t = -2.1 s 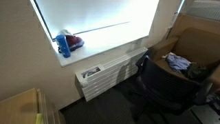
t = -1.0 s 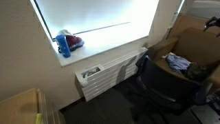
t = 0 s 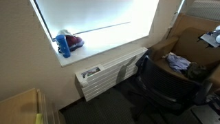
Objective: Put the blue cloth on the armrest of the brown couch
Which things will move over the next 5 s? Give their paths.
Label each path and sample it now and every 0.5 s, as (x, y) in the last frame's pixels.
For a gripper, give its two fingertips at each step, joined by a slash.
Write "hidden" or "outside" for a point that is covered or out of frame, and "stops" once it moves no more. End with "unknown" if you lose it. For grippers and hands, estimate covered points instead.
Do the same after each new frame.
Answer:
gripper: (206, 47)/(198, 41) (204, 54)/(196, 49) (200, 63)/(192, 59) (198, 62)/(191, 58) (191, 68)/(187, 64) (182, 64)/(180, 59) (185, 67)/(182, 62) (185, 65)/(184, 60) (192, 67)/(191, 61) (188, 65)/(188, 59) (184, 66)/(184, 60)

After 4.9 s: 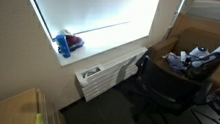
blue cloth: (178, 63) (178, 63) (178, 63) (178, 63) (178, 63) (185, 61) (198, 58) (212, 55) (213, 53) (206, 56) (203, 61)
gripper: (184, 66)/(184, 60) (184, 66)/(184, 60) (187, 66)/(187, 62) (187, 65)/(187, 64) (186, 65)/(186, 65) (190, 49)/(190, 49) (217, 27)/(217, 27) outside outside outside outside

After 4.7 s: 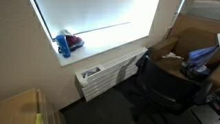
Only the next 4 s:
blue cloth: (200, 59) (205, 63) (207, 65) (210, 65) stops
gripper: (218, 45)/(218, 45) outside outside outside outside outside outside outside outside

